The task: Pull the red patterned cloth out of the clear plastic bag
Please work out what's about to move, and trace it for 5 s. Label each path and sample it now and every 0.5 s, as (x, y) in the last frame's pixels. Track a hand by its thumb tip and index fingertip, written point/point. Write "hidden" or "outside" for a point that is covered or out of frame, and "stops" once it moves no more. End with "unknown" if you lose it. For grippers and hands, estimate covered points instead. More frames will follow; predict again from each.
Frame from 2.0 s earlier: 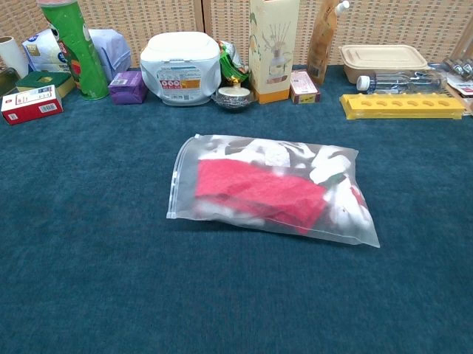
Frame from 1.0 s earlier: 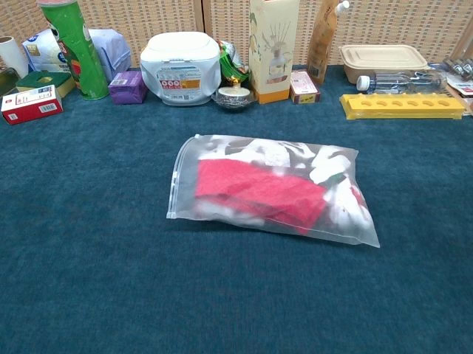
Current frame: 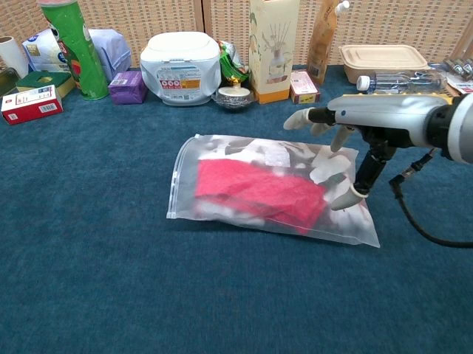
clear plastic bag: (271, 188) (271, 186) (292, 184) (273, 186) (266, 173) (249, 175) (241, 177) (230, 178) (219, 180) (209, 180) (212, 174)
red patterned cloth: (276, 187) (276, 185) (296, 184) (276, 186) (270, 177) (253, 179) (246, 182) (235, 183) (223, 184) (215, 183) (217, 178)
left robot hand: outside outside outside outside outside outside (16, 119)/(53, 96) (79, 131)/(118, 111) (117, 148)/(149, 118) (138, 144)/(175, 123) (148, 135)/(175, 124)
right robot hand: (332, 207)/(285, 127) (302, 208)/(262, 136) (322, 206)/(284, 146) (293, 199)/(268, 155) (290, 190)/(273, 146) (279, 195)/(261, 148) (274, 198)/(256, 149) (266, 200)/(249, 150) (256, 202)/(240, 150) (248, 200)/(233, 148) (251, 193)/(237, 145)

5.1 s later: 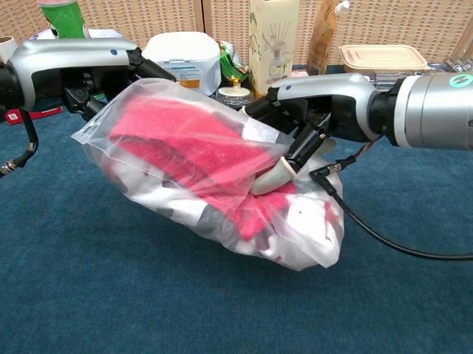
clear plastic bag: (213, 173) (217, 168) (220, 178) (242, 190) (259, 187) (251, 193) (243, 207) (245, 213) stops
red patterned cloth: (218, 176) (217, 169) (216, 178) (236, 189) (242, 187) (234, 189) (228, 200) (230, 205) (230, 207) (232, 208) (233, 210)
left robot hand: (149, 133)/(174, 125) (141, 126)/(156, 113) (135, 138)/(144, 125) (157, 157)/(160, 149) (167, 169)/(167, 161) (162, 159)/(161, 152) (161, 158)/(161, 151) (160, 168)/(161, 161) (159, 172)/(160, 165) (160, 174)/(161, 168) (161, 178)/(161, 172)
right robot hand: (252, 192)/(239, 145) (262, 184)/(250, 145) (267, 193)/(254, 153) (287, 194)/(266, 156) (322, 173)/(294, 133) (341, 160)/(313, 104) (360, 155)/(327, 97) (385, 174)/(343, 122) (403, 199)/(355, 145) (406, 225)/(344, 161) (400, 238)/(328, 173)

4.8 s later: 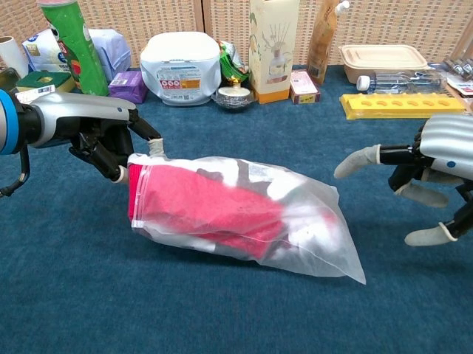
clear plastic bag: (247, 214) (248, 215) (250, 216) (251, 217) (253, 216) (253, 217) (255, 217) (254, 217) (255, 217) (252, 214) (256, 207)
red patterned cloth: (232, 209) (235, 212) (237, 212) (239, 213) (241, 213) (241, 212) (243, 214) (243, 214) (246, 214) (242, 211) (230, 200)
left robot hand: (160, 176)/(160, 170) (163, 181)/(163, 176) (164, 182)/(164, 176) (165, 183)/(165, 177) (167, 183)/(167, 177) (167, 183)/(167, 177) (169, 186)/(169, 179) (170, 187)/(170, 180) (174, 185)/(174, 179) (171, 179)/(171, 173) (159, 164)/(159, 157)
right robot hand: (405, 240)/(335, 176) (392, 236)/(319, 169) (406, 234)/(327, 149) (418, 251)/(332, 177) (402, 254)/(334, 207) (392, 260)/(325, 223) (363, 263)/(331, 240) (345, 252)/(329, 240) (339, 246)/(332, 244) (340, 247)/(336, 246) (354, 242)/(350, 242)

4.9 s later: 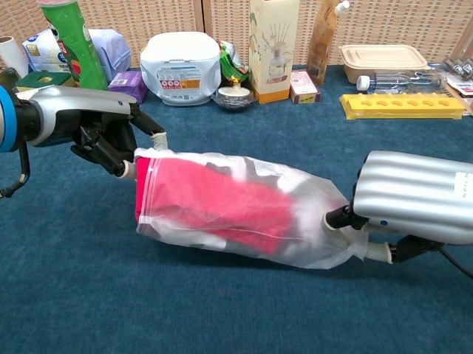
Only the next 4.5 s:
clear plastic bag: (251, 210) (277, 193) (305, 173) (334, 178) stops
red patterned cloth: (234, 205) (212, 182) (188, 153) (100, 134) (116, 127) (151, 117) (142, 131) (138, 135) stops
left robot hand: (163, 170)/(163, 164) (140, 138)/(143, 130) (111, 102)/(117, 91) (57, 70)/(65, 58) (99, 63)/(106, 52) (121, 45)/(156, 13) (54, 45)/(98, 1) outside outside outside
right robot hand: (349, 247)/(344, 246) (376, 224)/(372, 223) (403, 204)/(399, 202) (433, 189)/(429, 188) (444, 180)/(406, 159) (468, 125)/(407, 90) (472, 99)/(423, 60) outside outside outside

